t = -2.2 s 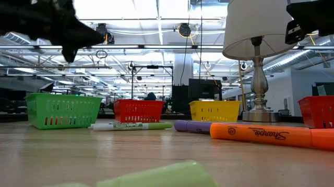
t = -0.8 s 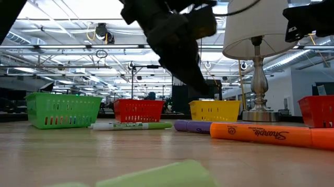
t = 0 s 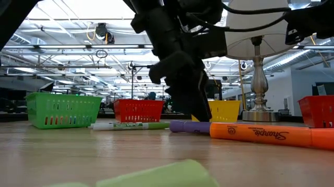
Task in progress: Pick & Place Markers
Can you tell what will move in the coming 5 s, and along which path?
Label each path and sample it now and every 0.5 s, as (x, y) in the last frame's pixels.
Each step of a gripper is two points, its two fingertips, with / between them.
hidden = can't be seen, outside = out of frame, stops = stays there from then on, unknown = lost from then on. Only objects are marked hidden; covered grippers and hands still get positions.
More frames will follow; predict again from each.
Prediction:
thin green marker: hidden hidden hidden (213, 85) (213, 72) (232, 84) (256, 103) (279, 123) stops
purple Sharpie highlighter: (211, 128) (201, 129) stops
robot's left gripper: (214, 114)/(211, 118) (210, 132)/(206, 137) (204, 140)/(204, 141) (204, 93)/(204, 93) (214, 65)/(215, 64) (212, 93)/(212, 93) (222, 72)/(223, 72) (199, 34)/(199, 34) (134, 35)/(134, 35) (107, 47)/(107, 47) (100, 43)/(99, 42)
robot's right gripper: (288, 9)/(288, 9) (288, 9)/(288, 9) (288, 9)/(288, 9) (288, 9)/(288, 9) (288, 8)/(288, 8) (288, 9)/(288, 9) (288, 10)/(288, 10) (273, 34)/(273, 34) (253, 44)/(253, 44) (261, 73)/(261, 73) (277, 103)/(276, 103)

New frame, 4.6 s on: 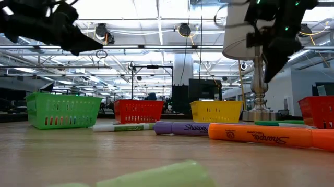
thin green marker: (279, 123) (279, 123) (279, 123) (279, 123) (279, 123) (275, 118) (269, 113) (250, 89) (216, 78) (210, 92) (208, 100)
robot's left gripper: (103, 45)/(103, 45) (100, 43)/(99, 42) (100, 43)/(99, 42) (100, 43)/(99, 42) (100, 41)/(100, 40) (100, 40)/(100, 39) (100, 37)/(100, 35) (100, 36)/(100, 35) (100, 36)/(100, 34) (100, 38)/(100, 36) (100, 41)/(99, 40)
robot's right gripper: (266, 80)/(266, 80) (276, 104)/(276, 104) (278, 113)/(275, 112) (277, 118)/(274, 118) (279, 124)/(276, 123) (276, 124)/(275, 124) (261, 111)/(261, 111) (245, 88)/(245, 88) (211, 72)/(211, 72) (211, 91)/(210, 91) (208, 98)/(207, 98)

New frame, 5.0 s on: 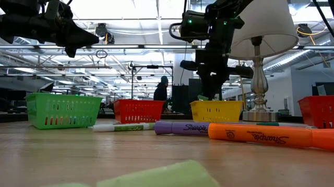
robot's left gripper: (100, 41)/(99, 40) (100, 41)/(99, 39) (100, 39)/(99, 37) (100, 40)/(99, 38) (94, 38)/(92, 35) (96, 35)/(95, 33) stops
robot's right gripper: (208, 98)/(207, 98) (212, 102)/(209, 101) (203, 33)/(202, 34) (231, 19)/(231, 19) (240, 26)/(240, 26) (244, 33)/(244, 33) (240, 45)/(240, 45) (267, 67)/(267, 67) (271, 95)/(265, 94) (287, 126)/(278, 123) (286, 133)/(280, 131)

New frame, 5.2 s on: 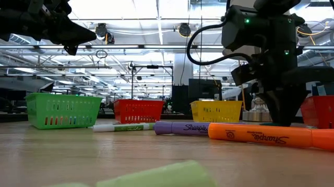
white marker with dark green cap: (287, 126) (255, 116) (308, 81) (333, 69) hidden hidden hidden hidden hidden hidden hidden
robot's left gripper: (97, 36)/(96, 34) (97, 36)/(96, 34) (97, 36)/(96, 34) (97, 36)/(96, 34) (97, 36)/(96, 34) (97, 36)/(96, 34) (97, 36)/(96, 34) (97, 37)/(96, 35) (98, 36)/(98, 34) (102, 42)/(102, 41) (125, 35)/(125, 35)
robot's right gripper: (284, 133)/(281, 132) (256, 114)/(255, 114) (298, 70)/(296, 70) outside outside outside outside outside outside outside outside

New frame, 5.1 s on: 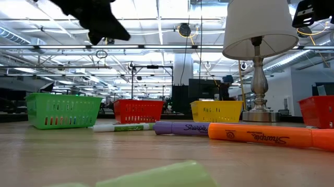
purple Sharpie highlighter: (201, 129) (201, 129) (201, 129) (178, 102) (150, 68) (121, 35) (88, 44) (63, 87) (53, 97) hidden hidden
robot's left gripper: (132, 37)/(132, 36) (172, 65)/(173, 62) (196, 121)/(196, 122) (190, 133)/(189, 135) (186, 112)/(186, 113) (126, 34)/(124, 34) (76, 48)/(72, 49) (56, 84)/(50, 85) (48, 94)/(39, 95) (65, 76)/(53, 77) (85, 7)/(85, 7)

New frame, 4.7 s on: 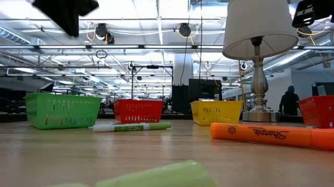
light green Expo marker: (132, 127) (132, 127) (132, 127) (132, 127) (132, 127) (132, 127) (132, 127) (134, 127) (137, 128) (139, 128) (142, 115)
robot's left gripper: (80, 38)/(76, 38) outside (94, 14)/(94, 14) (87, 27)/(87, 27) stops
robot's right gripper: outside outside (272, 17)/(272, 17) (247, 36)/(247, 36) (179, 47)/(179, 47) (145, 91)/(145, 91) (150, 105)/(147, 103) (148, 116)/(146, 113) (152, 120)/(150, 117) (163, 131)/(160, 129) (165, 132)/(164, 131)

